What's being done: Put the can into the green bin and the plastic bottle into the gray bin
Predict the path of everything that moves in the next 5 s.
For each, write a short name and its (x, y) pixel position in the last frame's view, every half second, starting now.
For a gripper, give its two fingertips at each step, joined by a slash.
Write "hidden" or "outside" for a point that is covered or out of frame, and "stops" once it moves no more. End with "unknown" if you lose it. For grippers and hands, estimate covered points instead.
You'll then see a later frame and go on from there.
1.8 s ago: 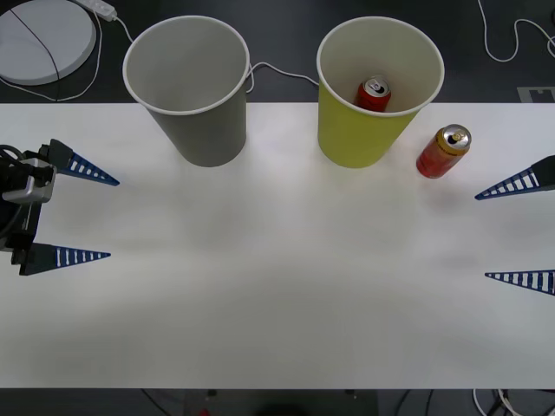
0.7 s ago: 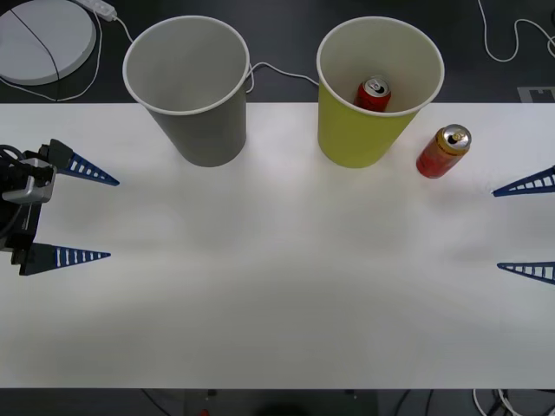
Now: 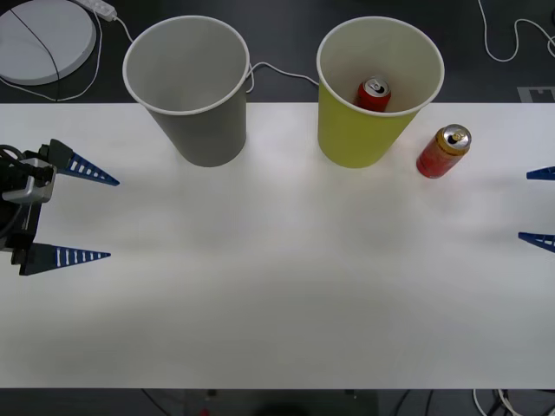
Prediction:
robot's right gripper: (521, 235)/(527, 179) (517, 219)/(537, 172) (496, 217)/(526, 179) (464, 211)/(499, 181) (446, 205)/(483, 180) (427, 189)/(467, 167) (412, 172)/(453, 152) (402, 162)/(443, 143) (401, 159)/(440, 140) (414, 152)/(425, 147) (415, 160)/(425, 153)

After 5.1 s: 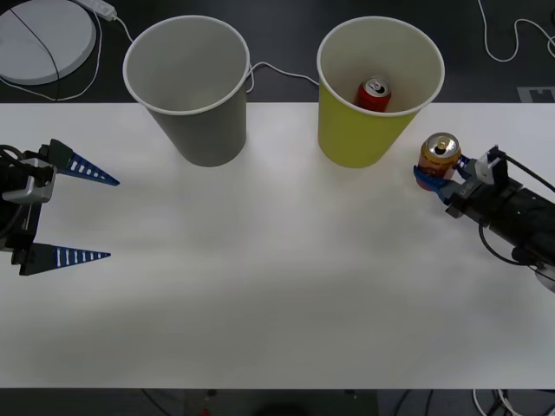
orange and red can: (437, 161) (449, 168) (461, 174) (475, 170) (478, 121) (457, 78) (425, 42) (411, 23) (402, 45) hidden hidden
red can: (372, 97) (372, 97) (372, 97) (372, 97) (372, 97) (372, 97) (372, 97) (372, 97) (372, 97) (357, 95) (348, 95)
robot's right gripper: (417, 164)/(427, 156) (432, 184)/(439, 173) (441, 192)/(447, 179) (455, 186)/(461, 172) (459, 140)/(465, 125) (435, 102)/(442, 87) (406, 60)/(414, 47) (395, 36)/(404, 23) (396, 45)/(406, 30) (393, 56)/(424, 6) (421, 50)/outside

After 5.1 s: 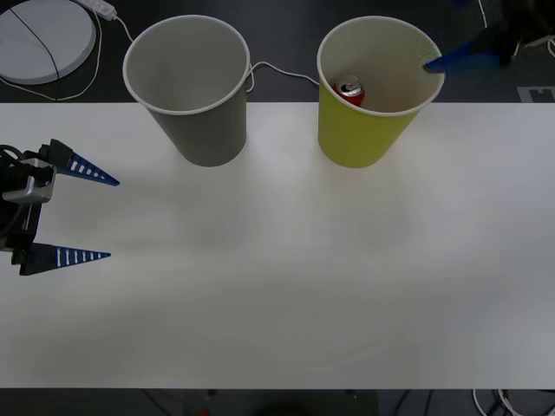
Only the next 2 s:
robot's right gripper: (429, 65)/(455, 5) (461, 128)/(469, 57) (491, 187)/(486, 113) (502, 226)/(496, 151) (500, 260)/(492, 187)

